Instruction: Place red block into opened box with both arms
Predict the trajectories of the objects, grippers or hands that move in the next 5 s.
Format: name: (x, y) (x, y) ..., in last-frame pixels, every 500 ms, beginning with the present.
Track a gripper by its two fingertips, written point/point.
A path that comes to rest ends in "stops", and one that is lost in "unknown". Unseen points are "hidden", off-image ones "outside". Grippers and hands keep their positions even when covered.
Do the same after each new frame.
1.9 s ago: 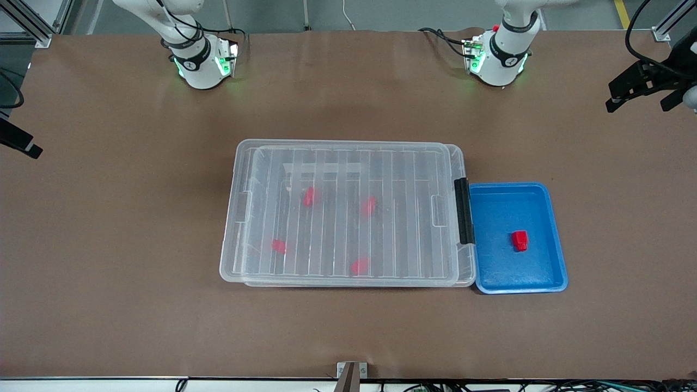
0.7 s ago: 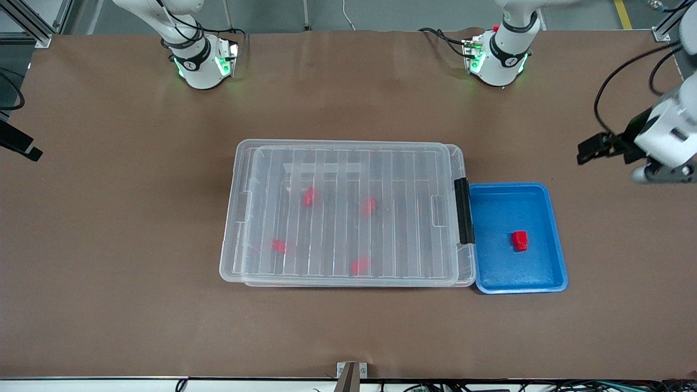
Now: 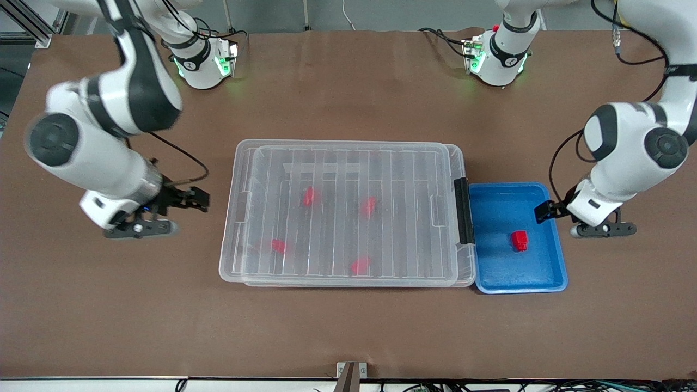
red block: (519, 241) (519, 241) (521, 242) (521, 242) (526, 239) (504, 221) (442, 206) hidden hidden hidden hidden
clear plastic box lid: (341, 212) (341, 212) (339, 212) (324, 213) (304, 213) (286, 212) (275, 212) stops
robot's left gripper: (539, 222)/(571, 221) (519, 241)/(546, 240) (515, 247)/(535, 246) (514, 247)/(525, 246) (519, 244)/(530, 244) (503, 226)/(516, 225) (432, 208)/(445, 206) (419, 214)/(431, 212) (407, 213)/(418, 212) (402, 213)/(413, 212) (398, 215)/(415, 214)
robot's right gripper: (169, 212)/(206, 208) (205, 229)/(239, 224) (207, 233)/(241, 228) (188, 240)/(222, 233) (171, 241)/(206, 232) (148, 238)/(182, 229) (129, 237)/(164, 227) (119, 238)/(154, 226) (104, 236)/(140, 223) (73, 211)/(114, 210) (45, 187)/(88, 190)

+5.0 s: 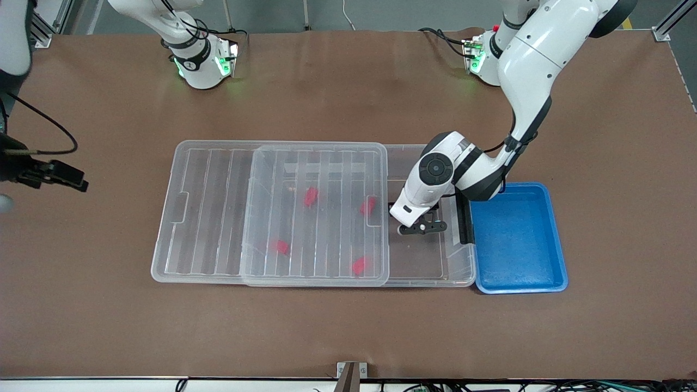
clear plastic box lid: (273, 212) (273, 212) (273, 212) (273, 212) (273, 212) (275, 212) (289, 212) (314, 212) (323, 212) (333, 212) (341, 212)
robot's left gripper: (398, 215)/(415, 214) (397, 221)/(426, 218) (408, 217)/(440, 213) (438, 214)/(476, 206) (522, 218)/(565, 206) (573, 190)/(620, 184) (592, 142)/(642, 141) (594, 120)/(643, 119) stops
robot's right gripper: (43, 185)/(86, 188) (2, 158)/(35, 159) (50, 185)/(51, 185) (119, 208)/(119, 208) (144, 213)/(145, 213) (160, 213)/(160, 213) (180, 209)/(181, 209) (208, 209)/(208, 209) (220, 210)/(220, 210) (227, 210)/(228, 210) (221, 214)/(229, 213)

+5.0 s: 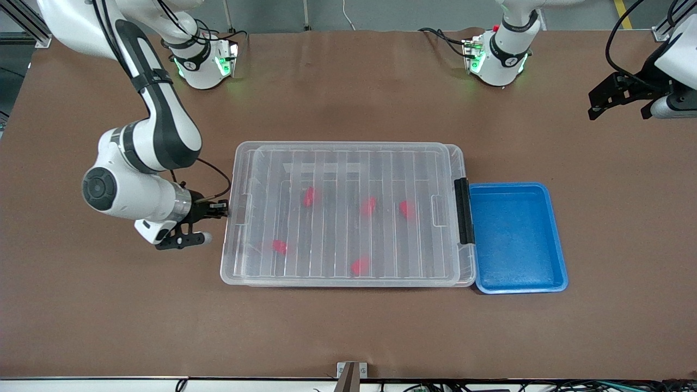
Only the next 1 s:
robot's right gripper: (220, 215)/(228, 213) (115, 207)/(149, 211) (44, 143)/(84, 151)

